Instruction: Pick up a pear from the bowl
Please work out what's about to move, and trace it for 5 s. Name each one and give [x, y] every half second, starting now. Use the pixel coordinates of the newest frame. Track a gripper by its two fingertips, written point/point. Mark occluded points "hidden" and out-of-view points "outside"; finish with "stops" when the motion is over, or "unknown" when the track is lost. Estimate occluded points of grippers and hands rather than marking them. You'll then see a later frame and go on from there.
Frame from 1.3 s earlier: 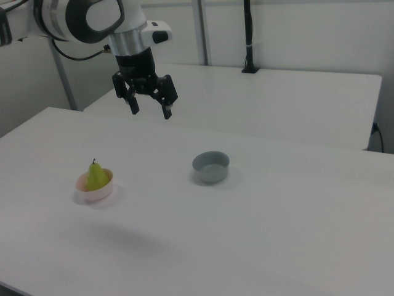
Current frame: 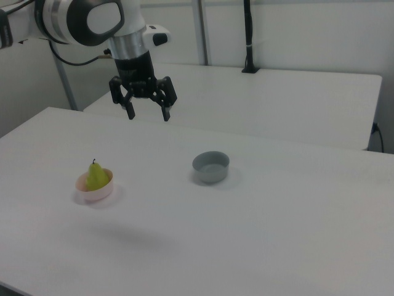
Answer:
green pear: [97, 178] [97, 178] [97, 178] [97, 178] [96, 178] [96, 178] [96, 175] [102, 164] [113, 146] [126, 131] [151, 143]
gripper: [166, 120]/[134, 118] [146, 121]/[113, 122] [115, 132]/[84, 131] [109, 153]/[82, 151] [103, 170]/[78, 168] [105, 177]/[83, 175] [103, 178]/[87, 177] [100, 165]/[84, 163] [107, 144]/[90, 142] [135, 129]/[117, 128] [166, 132]/[146, 132]

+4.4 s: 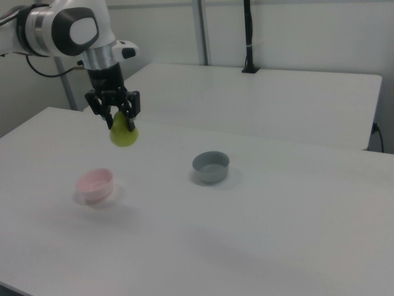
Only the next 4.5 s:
green pear: [123, 130] [149, 142] [174, 154] [190, 173] [199, 196] [201, 204] stops
gripper: [131, 129]/[113, 128] [163, 131]/[143, 131] [185, 143]/[165, 143] [204, 176]/[185, 175] [210, 199]/[192, 197] [209, 204]/[191, 201] [212, 195]/[184, 190] [204, 163]/[176, 157] [186, 137]/[157, 130] [162, 116]/[135, 109]

